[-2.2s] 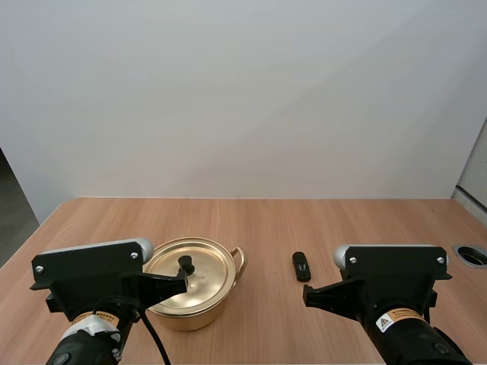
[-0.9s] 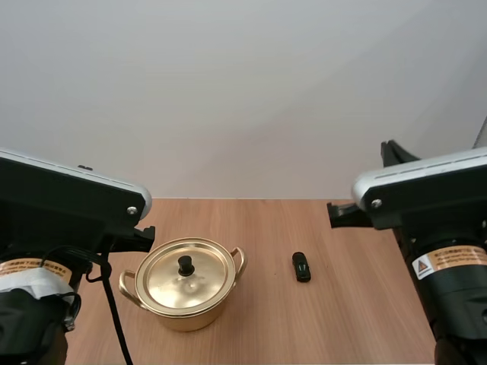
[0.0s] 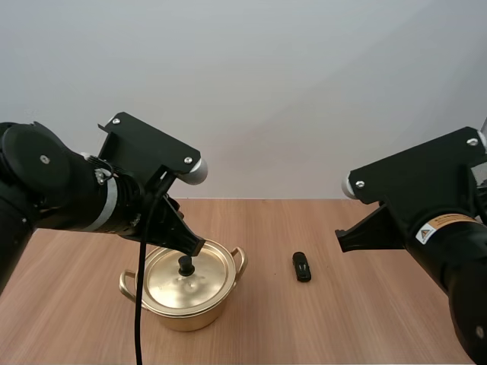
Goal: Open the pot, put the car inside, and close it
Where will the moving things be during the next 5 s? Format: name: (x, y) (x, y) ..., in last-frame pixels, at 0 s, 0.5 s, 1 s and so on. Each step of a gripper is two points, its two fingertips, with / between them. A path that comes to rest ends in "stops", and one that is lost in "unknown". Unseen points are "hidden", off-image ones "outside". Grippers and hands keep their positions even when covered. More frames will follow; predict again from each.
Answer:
gold pot lid with black knob: (186, 275) (186, 275) (186, 275) (188, 273) (199, 236) (197, 111) (178, 64) (177, 64) (177, 65) (170, 62) (163, 59)
black toy car: (301, 267) (301, 267) (301, 267) (301, 267) (301, 267) (301, 267) (301, 267) (301, 267) (303, 254) (257, 257) (212, 261)
robot's left gripper: (168, 213)/(178, 219) (165, 229)/(192, 240) (172, 245)/(195, 255) (172, 251)/(194, 261) (201, 234)/(212, 240) (177, 74)/(197, 81) (159, 40)/(183, 50) (159, 40)/(183, 50) (159, 42)/(183, 51) (146, 34)/(170, 42) (145, 37)/(170, 45)
robot's right gripper: (391, 194)/(391, 194) (352, 207)/(369, 201) (352, 206)/(369, 201) (352, 206)/(368, 201) (347, 207)/(361, 202) (308, 211)/(339, 202) (288, 247)/(318, 239) (291, 262)/(318, 254) (296, 261)/(310, 257) (252, 223)/(266, 216) (191, 267)/(202, 257)

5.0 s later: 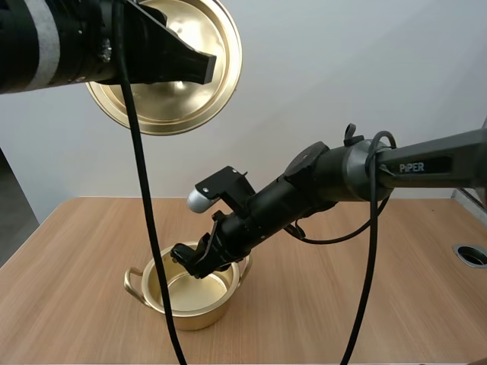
gold pot lid with black knob: (163, 59) (169, 121) (176, 189) (184, 263) (185, 269) (188, 273) stops
black toy car: (212, 261) (212, 271) (213, 279) (213, 281) (213, 281) hidden hidden hidden hidden hidden hidden
robot's left gripper: (145, 37)/(170, 45) (146, 45)/(170, 53) (171, 182)/(187, 188) (180, 245)/(192, 252) (182, 250)/(194, 257) (184, 253)/(195, 259) (180, 249)/(208, 263) (205, 197)/(238, 222) (156, 167)/(204, 191) (140, 228)/(186, 244) (126, 254)/(172, 267)
robot's right gripper: (191, 267)/(202, 257) (206, 265)/(210, 260) (296, 188)/(296, 188) (312, 173)/(312, 173) (312, 173)/(312, 173) (312, 174)/(312, 174) (312, 174)/(312, 174) (317, 189)/(317, 189) (324, 174)/(324, 174) (355, 215)/(355, 215) (366, 270)/(366, 270)

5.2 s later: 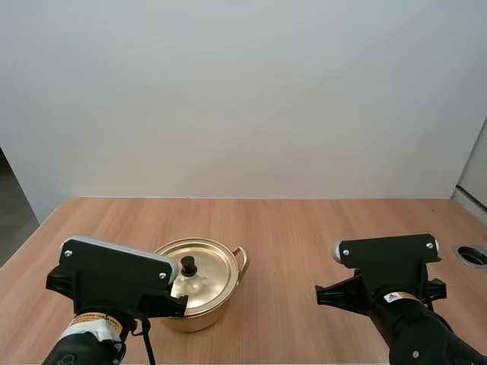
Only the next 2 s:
robot's left gripper: (117, 255)/(164, 265) (114, 262)/(161, 260) (132, 261)/(144, 261) (138, 261)/(138, 261) (138, 261)/(138, 261)
robot's right gripper: (364, 274)/(364, 274) (339, 275)/(339, 275) (341, 272)/(341, 272) (354, 268)/(354, 268) (353, 268)/(353, 268)

